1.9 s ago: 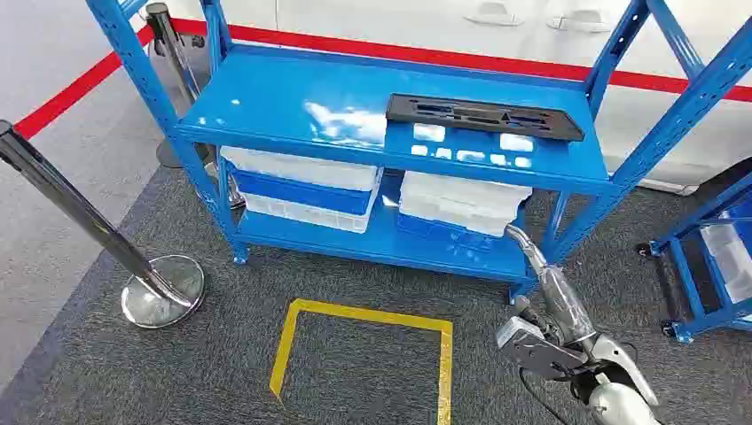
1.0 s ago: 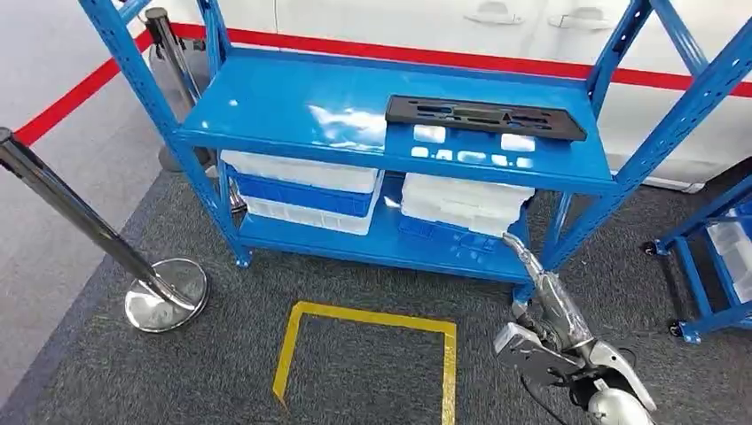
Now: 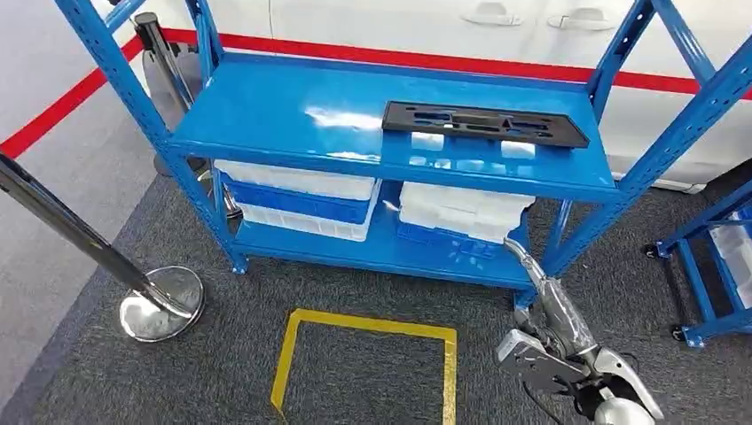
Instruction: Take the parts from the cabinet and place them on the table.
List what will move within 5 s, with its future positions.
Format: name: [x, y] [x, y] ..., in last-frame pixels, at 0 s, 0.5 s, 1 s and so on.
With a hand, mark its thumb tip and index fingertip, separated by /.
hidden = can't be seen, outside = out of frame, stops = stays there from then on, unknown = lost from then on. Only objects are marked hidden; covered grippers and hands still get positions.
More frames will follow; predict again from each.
black license plate holder: [484, 123] [487, 144] [490, 164] [490, 179] [489, 191] [487, 200] [484, 201] [474, 200] [473, 200] [467, 198] [464, 197]
right robot hand: [518, 311]/[505, 239] [507, 314]/[514, 236] [496, 317]/[523, 232] [494, 319]/[526, 232] [498, 320]/[525, 236] [499, 320]/[523, 237] [488, 318]/[518, 232] [486, 322]/[516, 235] [486, 318]/[512, 231] [478, 298]/[500, 215] [468, 282]/[488, 203]

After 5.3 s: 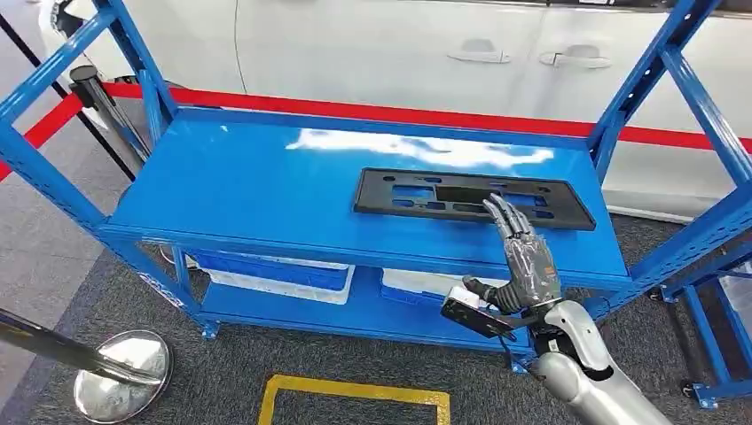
black license plate holder: [472, 198] [454, 195] [470, 198] [455, 197] [466, 207] [473, 221] [476, 236] [482, 242] [488, 248] [474, 239] [463, 243]
right robot hand: [464, 279]/[484, 202] [448, 265]/[452, 193] [435, 270]/[438, 200] [441, 273]/[442, 202] [433, 272]/[437, 200] [431, 271]/[435, 201] [433, 270]/[431, 205] [436, 266]/[428, 234] [442, 267]/[431, 242] [444, 269]/[428, 237] [451, 283]/[433, 248]

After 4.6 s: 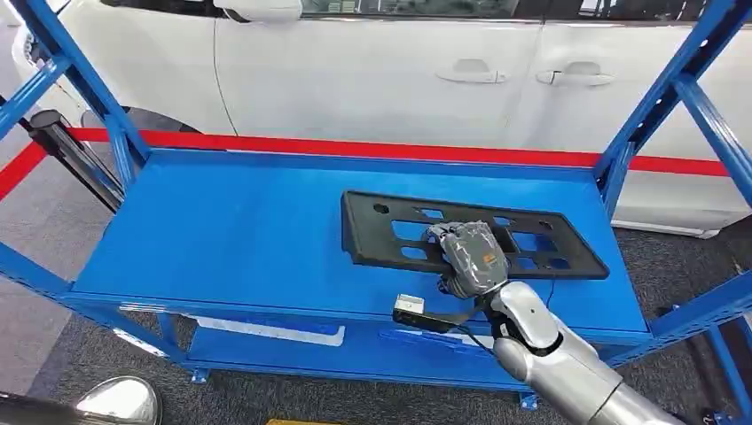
black license plate holder: [470, 236] [461, 244] [452, 252] [477, 267] [484, 265] [487, 259] [506, 218] [521, 211] [524, 212] [525, 212] [534, 208]
right robot hand: [444, 269]/[428, 236] [453, 287]/[435, 251] [462, 305]/[442, 265] [490, 314]/[471, 270] [499, 311]/[479, 267] [502, 304]/[482, 261] [523, 293]/[519, 233] [543, 286]/[539, 226] [546, 286]/[543, 226] [545, 286]/[544, 228] [553, 283]/[554, 224]

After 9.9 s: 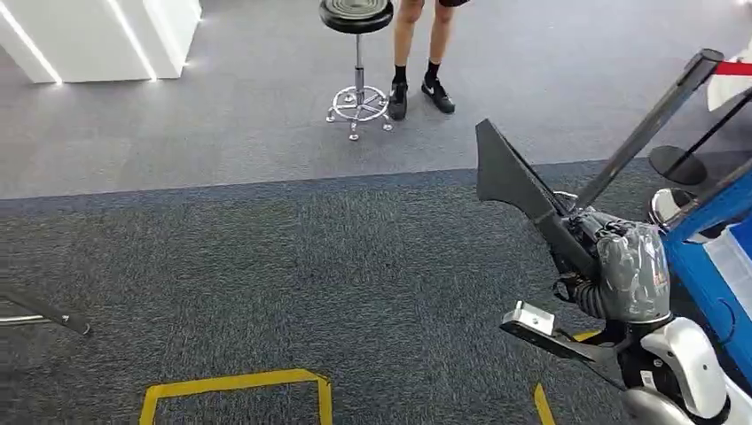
black license plate holder: [538, 202] [546, 203] [554, 204] [560, 203] [560, 199] [561, 195] [561, 193] [561, 193] [560, 194] [557, 198] [565, 197]
right robot hand: [559, 283]/[562, 215] [567, 285]/[571, 218] [574, 287]/[580, 221] [581, 288]/[587, 222] [581, 286]/[587, 218] [582, 283]/[588, 214] [583, 282]/[590, 212] [582, 281]/[589, 212] [582, 282]/[588, 213] [582, 284]/[585, 217] [577, 273]/[576, 212]

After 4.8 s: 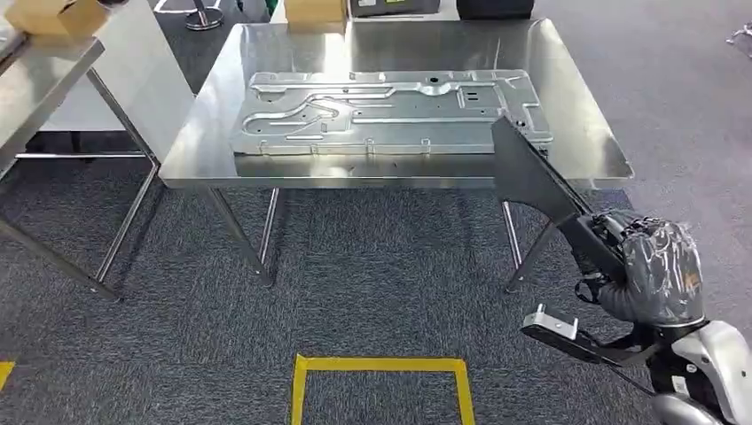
black license plate holder: [556, 201] [579, 191] [602, 182] [599, 176] [578, 172] [557, 167] [553, 184] [549, 197] [541, 200] [532, 203] [495, 212]
right robot hand: [582, 285]/[584, 220] [569, 253]/[564, 200] [557, 222]/[545, 180] [540, 205]/[523, 169] [521, 198]/[501, 164] [501, 191]/[478, 159] [498, 205]/[475, 173] [497, 216]/[473, 184] [492, 216]/[470, 186] [481, 215]/[459, 187] [443, 228]/[422, 201]

